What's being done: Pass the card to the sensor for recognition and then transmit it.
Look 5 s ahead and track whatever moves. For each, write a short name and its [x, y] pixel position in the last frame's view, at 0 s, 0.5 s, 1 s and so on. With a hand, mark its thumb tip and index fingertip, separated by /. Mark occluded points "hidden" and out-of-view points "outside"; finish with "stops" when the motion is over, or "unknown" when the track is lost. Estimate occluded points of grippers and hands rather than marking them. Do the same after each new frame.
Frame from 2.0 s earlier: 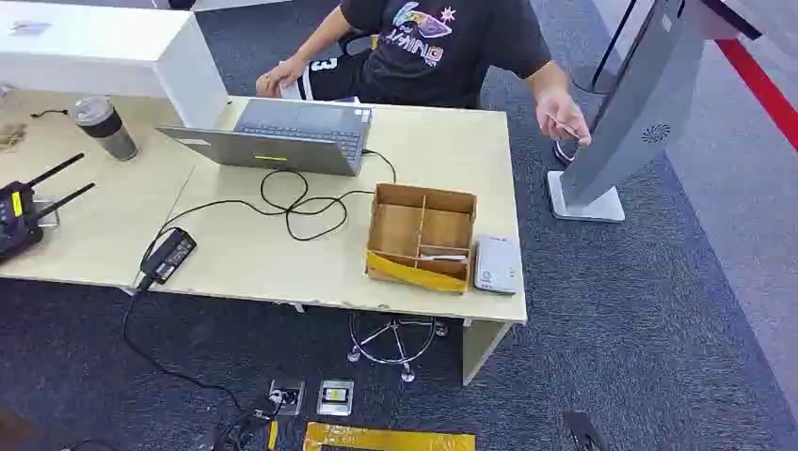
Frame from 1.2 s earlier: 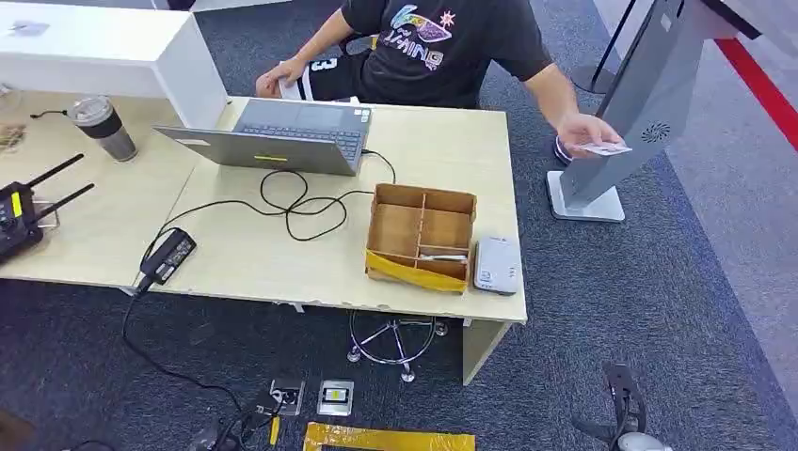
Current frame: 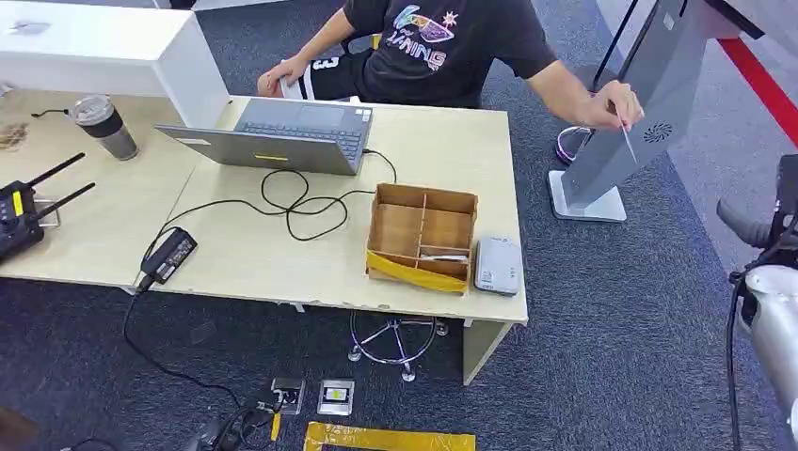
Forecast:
white photo ID card: [628, 142] [614, 96] [505, 78] hidden [449, 145] [458, 153] [467, 155] [481, 145] [492, 141] [514, 156] [544, 186]
right robot hand: [721, 206]/[788, 178] [727, 37]/[776, 0] [509, 97]/[524, 0] [443, 132]/[430, 21] [452, 141]/[455, 66] [472, 152]/[478, 88] [486, 158]/[491, 91] [494, 144]/[501, 113] [497, 139]/[496, 127] [511, 154]/[506, 149] [538, 185]/[532, 178]
human hand on the right: [620, 123]/[630, 126] [601, 81]/[616, 83] [494, 55]/[506, 60] [456, 86]/[466, 83] [438, 120]/[450, 123] [447, 141]/[466, 149] [455, 143]/[474, 151] [469, 136]/[482, 138] [417, 62]/[412, 57] [385, 29]/[379, 22] [381, 26]/[374, 20]

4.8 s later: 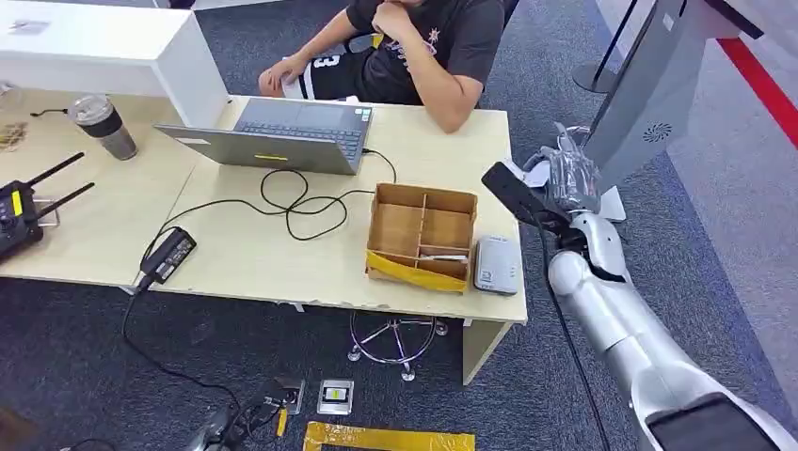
white photo ID card: [536, 174] [556, 203] [555, 237] [539, 263] [532, 265] [530, 259] [522, 259] [517, 263] [515, 268] [515, 270] [523, 253]
right robot hand: [530, 173]/[524, 167] [550, 202]/[544, 195] [550, 237]/[545, 231] [535, 261]/[530, 256] [528, 263]/[523, 257] [526, 258]/[521, 252] [519, 257]/[514, 252] [513, 262]/[508, 257] [513, 267]/[508, 262] [514, 269]/[509, 264] [522, 251]/[517, 245]
human hand on the right: [380, 27]/[374, 21] [381, 25]/[375, 19] [381, 26]/[375, 20] [394, 29]/[387, 26] [403, 31]/[395, 30] [402, 34]/[394, 34] [394, 51]/[387, 52] [382, 75]/[375, 81] stops

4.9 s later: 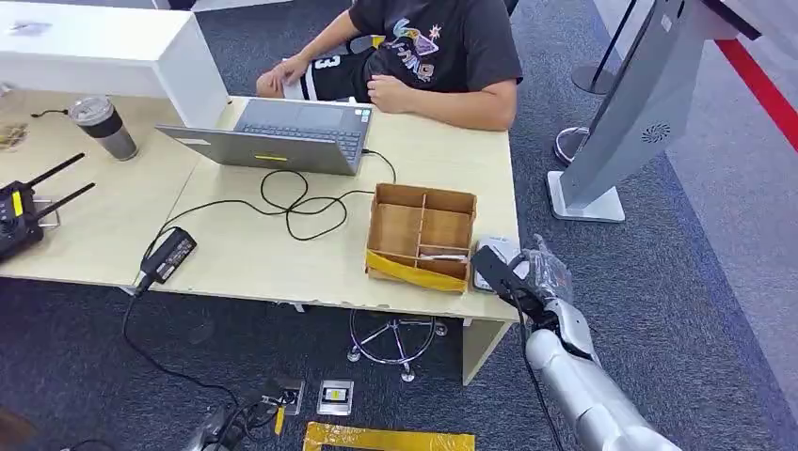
white photo ID card: [515, 270] [553, 182] [591, 94] hidden hidden [426, 97] [470, 115] [475, 130] [448, 144] [425, 152] [425, 152]
right robot hand: [514, 269]/[509, 264] [554, 179]/[551, 170] [595, 88]/[593, 75] [559, 28]/[558, 20] [484, 18]/[482, 13] [432, 71]/[430, 51] [469, 103]/[468, 78] [506, 117]/[505, 81] [521, 126]/[520, 75] [522, 129]/[526, 58] [512, 143]/[538, 57]
left robot hand: [241, 425]/[217, 414] [241, 425]/[217, 414] [241, 425]/[217, 414] [249, 418]/[224, 406] [259, 409]/[234, 396] [262, 407]/[238, 393] [267, 404]/[244, 389] [269, 402]/[246, 387] [267, 403]/[244, 389] [262, 408]/[238, 395] [250, 420]/[226, 408]
human hand on the right: [375, 77]/[368, 85] [392, 68]/[388, 82] [410, 59]/[407, 80] [444, 57]/[439, 77] [462, 67]/[455, 83] [424, 91]/[420, 102] [465, 112]/[461, 125] [476, 123]/[472, 133] [445, 110]/[446, 121] [411, 93]/[412, 104] [405, 90]/[401, 99]

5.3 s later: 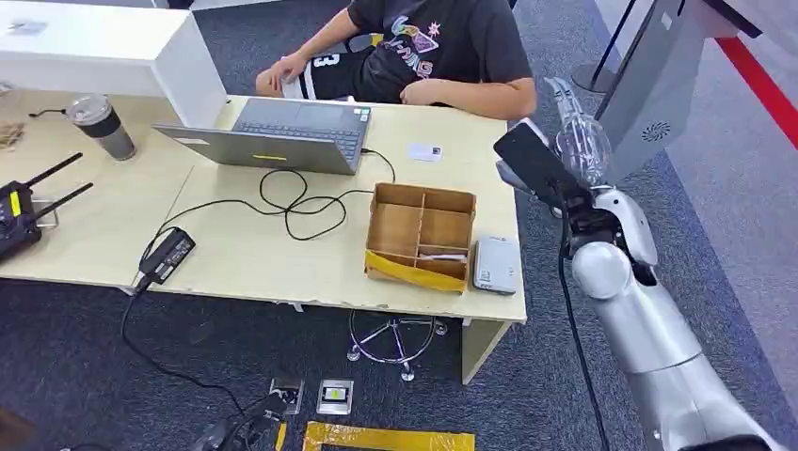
right robot hand: [501, 167]/[547, 80] [484, 192]/[539, 86] [459, 230]/[500, 127] [436, 260]/[468, 164] [410, 276]/[427, 198] [424, 272]/[438, 204] [437, 270]/[453, 205] [444, 270]/[461, 206] [446, 272]/[462, 209] [442, 270]/[459, 209] [434, 262]/[450, 210]

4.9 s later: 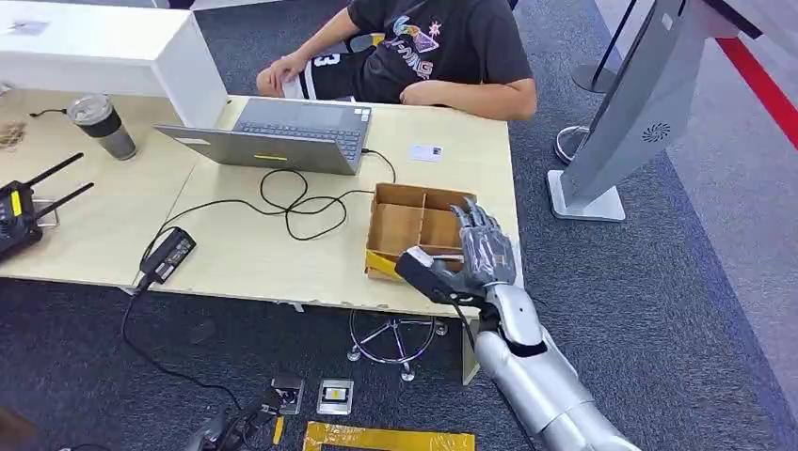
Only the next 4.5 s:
pale key card: [441, 258] [441, 258] [441, 258] [441, 258] [439, 260] [439, 260] [440, 224] [451, 135] [466, 86] [480, 83]
right robot hand: [435, 263]/[453, 207] [431, 259]/[438, 222] [433, 265]/[439, 229] [436, 270]/[442, 238] [443, 268]/[440, 254] [445, 267]/[439, 258] [451, 222]/[443, 213] [465, 131]/[454, 120] [481, 82]/[471, 69] [496, 78]/[488, 62]
left robot hand: [238, 429]/[214, 419] [237, 429]/[213, 419] [235, 429]/[211, 419] [234, 429]/[211, 419] [234, 429]/[211, 419] [234, 429]/[211, 419] [235, 428]/[212, 418] [239, 426]/[215, 416] [246, 421]/[222, 410] [254, 414]/[230, 402]
human hand on the right: [405, 90]/[400, 100] [405, 90]/[400, 100] [405, 90]/[400, 100] [405, 90]/[400, 100] [405, 90]/[400, 100] [405, 90]/[400, 100] [404, 90]/[399, 99] [400, 73]/[394, 81] [425, 67]/[414, 77] [470, 76]/[455, 90]

